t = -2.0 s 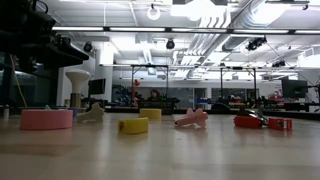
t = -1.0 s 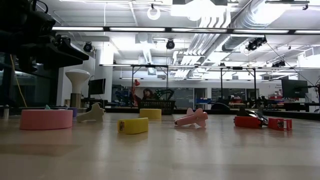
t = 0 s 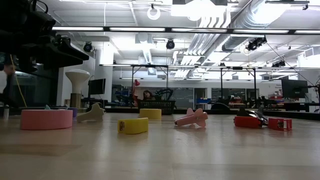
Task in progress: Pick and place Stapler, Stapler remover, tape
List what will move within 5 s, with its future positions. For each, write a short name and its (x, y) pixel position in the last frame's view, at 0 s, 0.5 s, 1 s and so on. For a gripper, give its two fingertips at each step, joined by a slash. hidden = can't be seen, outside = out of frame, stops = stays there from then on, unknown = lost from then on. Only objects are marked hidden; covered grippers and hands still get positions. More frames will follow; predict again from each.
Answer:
yellow tape roll: (150, 114) (150, 114) (150, 114) (150, 114) (150, 114) (150, 114) (151, 114) (162, 106) (188, 86) (216, 64) hidden
robot's right gripper: outside (295, 54)/(295, 56) (203, 61)/(204, 64) (181, 91)/(179, 91) (163, 105)/(160, 103) (155, 105)/(151, 104) (155, 115)/(150, 113) (158, 115)/(156, 115) (190, 96)/(189, 96) (214, 64)/(214, 64) (303, 41)/(303, 42)

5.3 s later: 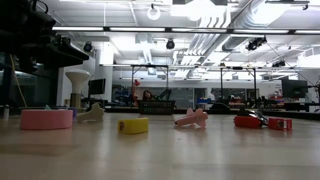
robot's right gripper: outside outside outside outside outside outside outside outside (296, 33)/(304, 36) (282, 73)/(285, 70) (271, 75)/(245, 73)

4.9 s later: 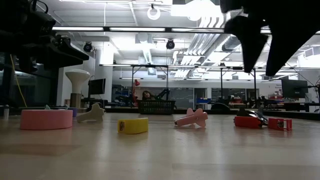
red mini stapler: (279, 124) (279, 124) (279, 124) (280, 124) (280, 124) (281, 124) (281, 123) (282, 123) (224, 103) (166, 83) (166, 81)
red mini stapler: (247, 122) (247, 122) (247, 122) (247, 122) (247, 122) (247, 122) (246, 122) (246, 122) (240, 122) (233, 121) (233, 121)
robot's right gripper: (270, 76)/(249, 73) (310, 98)/(269, 96) (308, 113)/(267, 109) (300, 112)/(262, 110) (306, 114)/(266, 113) (305, 128)/(268, 125) (297, 129)/(275, 128) (286, 127)/(274, 125) (207, 90)/(203, 88) (165, 87)/(165, 85) (161, 81)/(162, 81)

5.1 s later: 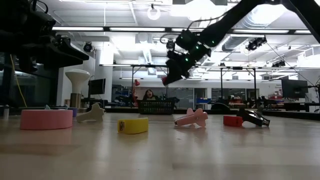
red mini stapler: (166, 81) (168, 87) (165, 90) (165, 94) hidden hidden hidden hidden hidden hidden hidden
robot's right gripper: (163, 83)/(165, 84) (167, 91)/(168, 91) (162, 96)/(163, 96) (163, 97)/(165, 97) (163, 91)/(167, 91) (183, 76)/(187, 78) (226, 77)/(233, 77) (274, 106)/(287, 107) (274, 125)/(285, 130) (257, 122)/(267, 125) (247, 126)/(256, 127)

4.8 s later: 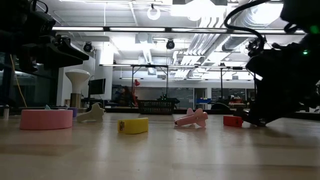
black staple remover: (250, 116) (247, 116) (240, 97) (228, 72) (196, 33) (164, 40) (126, 39) (121, 40) (123, 47) stops
robot's left gripper: (87, 59)/(82, 63) (87, 59)/(82, 63) (87, 59)/(82, 63) (88, 46)/(83, 49) (88, 47)/(83, 49) (87, 43)/(81, 43) (96, 37)/(88, 41) (113, 36)/(107, 42) (125, 38)/(118, 44) (124, 41)/(117, 47) (124, 42)/(117, 46)
robot's right gripper: (248, 124)/(257, 125) (248, 128)/(252, 127) (250, 123)/(251, 122) (227, 76)/(226, 75) (198, 38)/(198, 36) (166, 49)/(167, 45) (128, 47)/(130, 44) (122, 46)/(124, 45) (125, 53)/(127, 51) stops

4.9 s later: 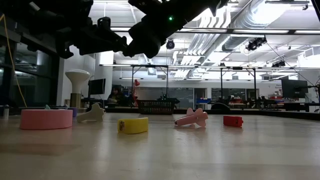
black staple remover: (123, 46) (123, 47) (116, 51) (80, 67) (18, 36) hidden hidden hidden hidden hidden hidden
robot's left gripper: (124, 42)/(116, 47) (122, 43)/(119, 45) (121, 48)/(118, 50) (80, 62)/(72, 62) (20, 32)/(5, 28) outside outside outside outside outside outside
robot's right gripper: (125, 53)/(127, 51) (125, 54)/(128, 52) (131, 54)/(137, 49) (148, 68)/(154, 62) (151, 73)/(157, 67) (151, 75)/(156, 69) (151, 75)/(157, 70) (172, 88)/(178, 83) (185, 90)/(191, 83) (186, 90)/(191, 83) (187, 92)/(192, 86)

